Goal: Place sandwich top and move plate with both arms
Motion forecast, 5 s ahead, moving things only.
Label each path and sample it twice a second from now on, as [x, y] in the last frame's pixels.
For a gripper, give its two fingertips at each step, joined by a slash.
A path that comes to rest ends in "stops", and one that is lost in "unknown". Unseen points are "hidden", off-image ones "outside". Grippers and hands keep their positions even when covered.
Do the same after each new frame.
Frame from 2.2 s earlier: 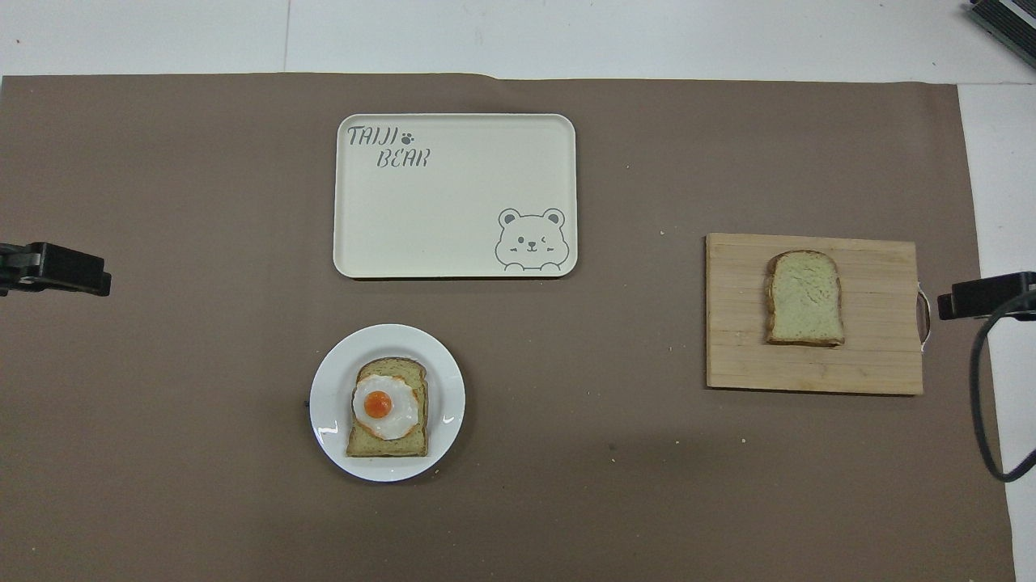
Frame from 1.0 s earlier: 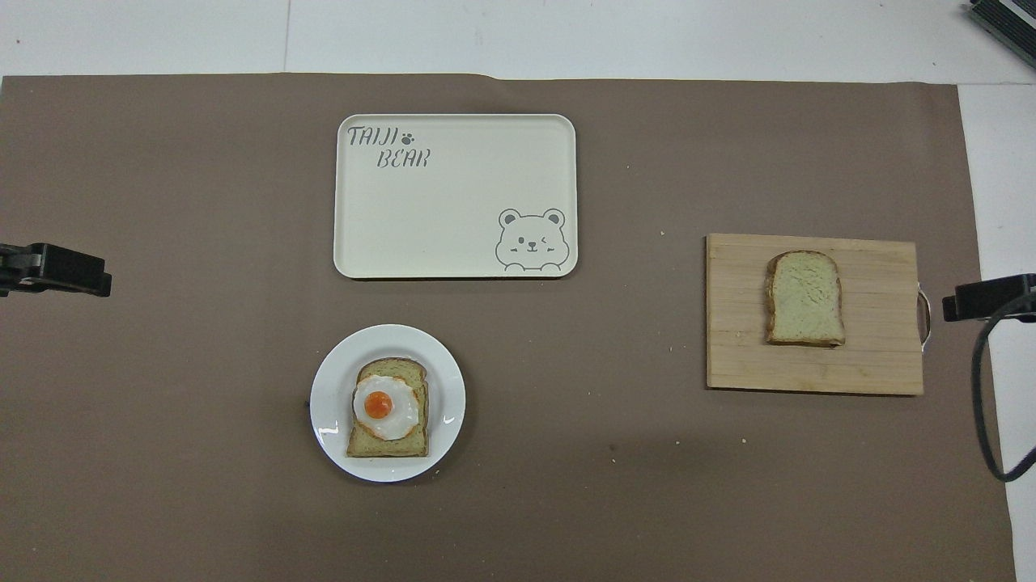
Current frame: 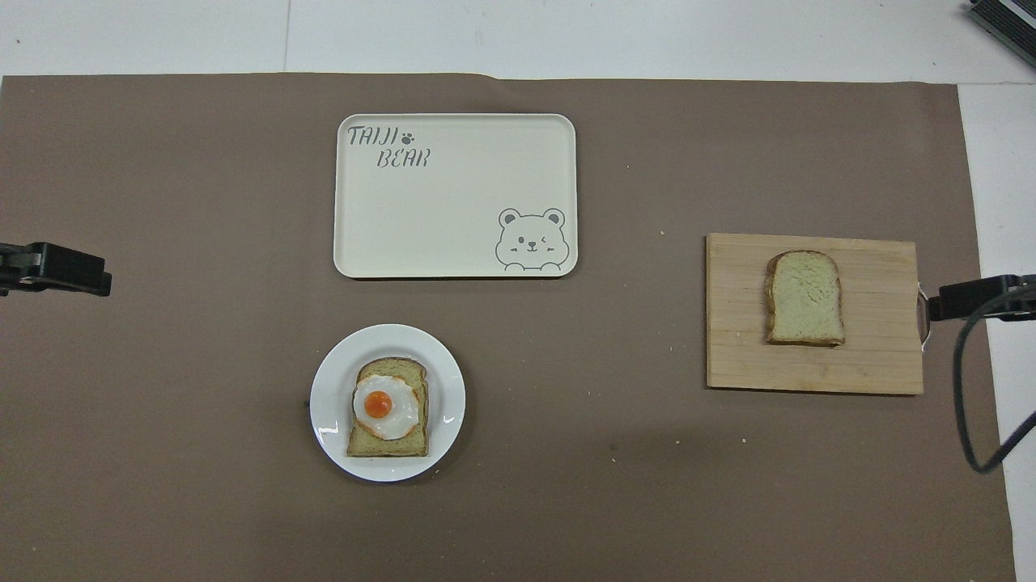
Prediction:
robot's right gripper: [1034, 308]/[938, 309] [1021, 303]/[928, 304] [961, 284]/[879, 285] [910, 269]/[838, 269] [891, 266]/[827, 265] [882, 269]/[820, 268] [878, 265]/[817, 263] [872, 270]/[818, 270] [867, 285]/[816, 284] [857, 286]/[806, 285] [837, 285]/[799, 284]

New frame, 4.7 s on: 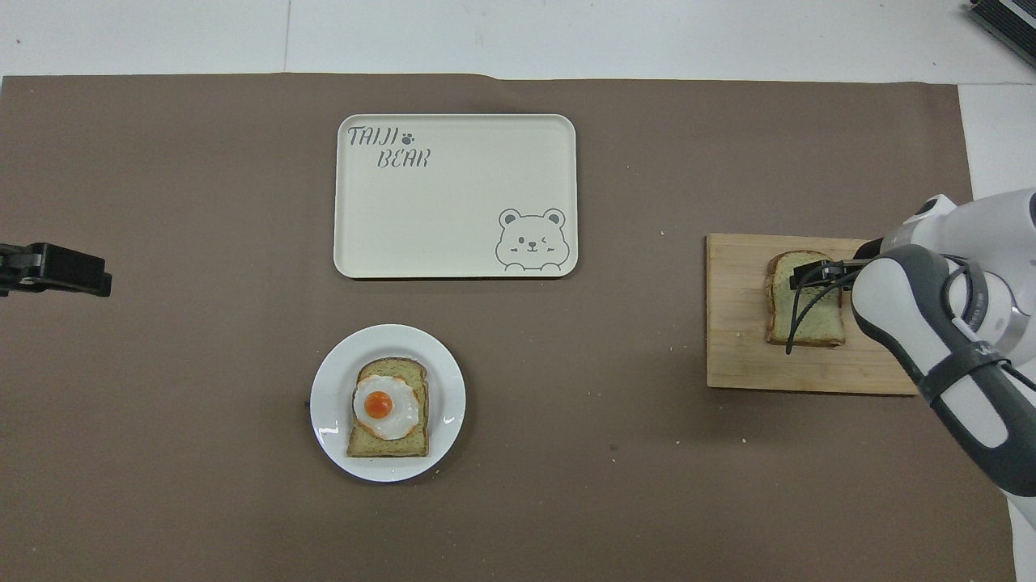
plain bread slice: [805, 299] [805, 299] [803, 299] [801, 298] [803, 290] [758, 302] [686, 314] [545, 350] [455, 379] [394, 399] [373, 415]
robot's right gripper: [844, 284]/[794, 283] [834, 284]/[806, 283] [829, 284]/[823, 284] [828, 282]/[824, 282] [834, 272]/[830, 272] [793, 283]/[790, 284] [683, 302]/[679, 302] [577, 335]/[572, 335] [477, 369]/[472, 369] [431, 384]/[426, 384] [408, 404]/[403, 404]

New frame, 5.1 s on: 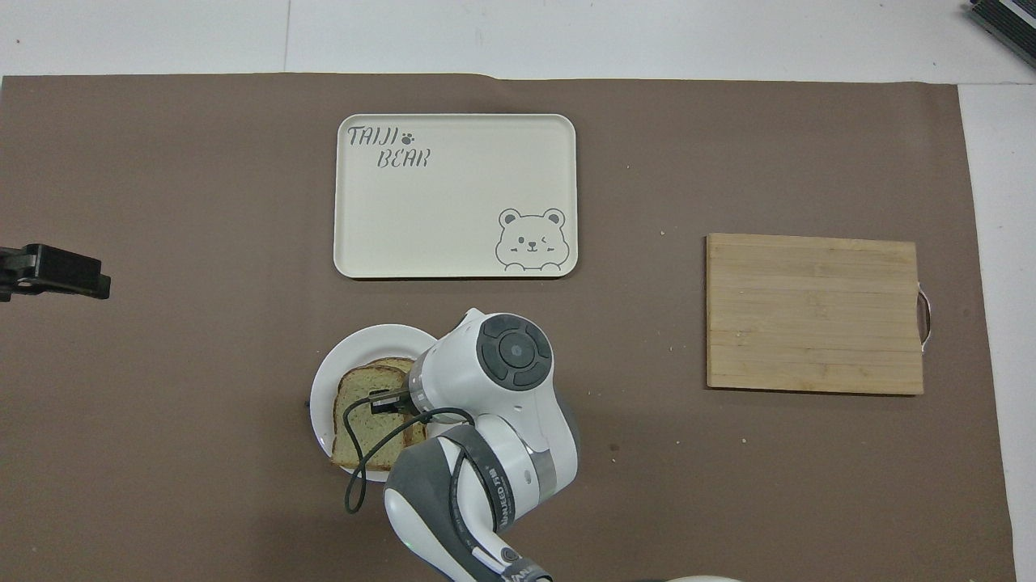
plain bread slice: [371, 417] [374, 413] [385, 401] [385, 401] [385, 401] [385, 401] [385, 401] [384, 411] [385, 418] [387, 409] [376, 336]
white round plate: [387, 403] [387, 403] [387, 403] [387, 403] [387, 403] [387, 403] [387, 403] [388, 406] [390, 408] [391, 402] [379, 332]
bread slice with fried egg: [388, 409] [388, 409] [388, 409] [388, 409] [388, 409] [388, 409] [388, 409] [388, 414] [388, 418] [390, 411] [379, 342]
robot's left gripper: [104, 287]/[12, 291] [170, 315]/[100, 310] [229, 342]/[179, 336] [278, 373]/[242, 367] [298, 398]/[275, 392] [316, 408]/[296, 402] [336, 408]/[322, 404] [341, 407]/[338, 406] [341, 410]/[338, 409] [331, 389]/[329, 389] [317, 324]/[315, 325]
robot's right gripper: [407, 403]/[403, 403] [422, 387]/[413, 388] [448, 374]/[391, 380] [544, 313]/[480, 328] [632, 254]/[566, 269] [704, 243]/[630, 253] [807, 252]/[725, 254] [913, 272]/[824, 265] [988, 296]/[892, 284] [994, 306]/[897, 304] [994, 308]/[897, 306]

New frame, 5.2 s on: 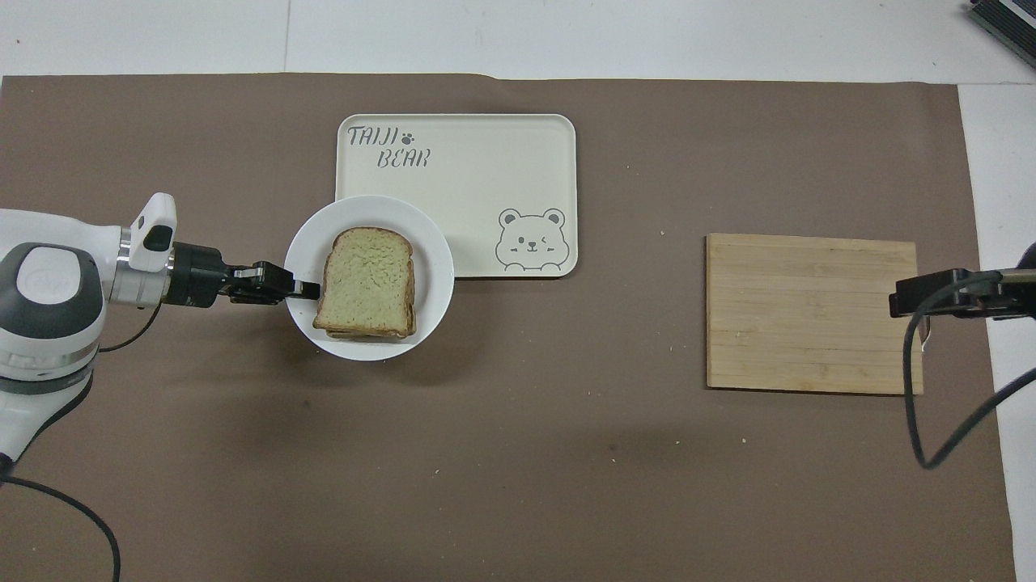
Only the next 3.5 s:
plain bread slice: [366, 281] [392, 227] [418, 187] [436, 188] [452, 191] stops
white round plate: [369, 278] [392, 226] [415, 187] [432, 187] [447, 189] stops
bread slice with fried egg: [369, 289] [394, 236] [419, 197] [437, 196] [453, 197] stops
robot's left gripper: [318, 290]/[315, 291] [347, 232]/[345, 234] [379, 203]/[377, 205] [399, 205]/[396, 207] [393, 194]/[369, 212] [358, 195]/[319, 212] [285, 220]/[223, 226] [175, 223]/[92, 226]

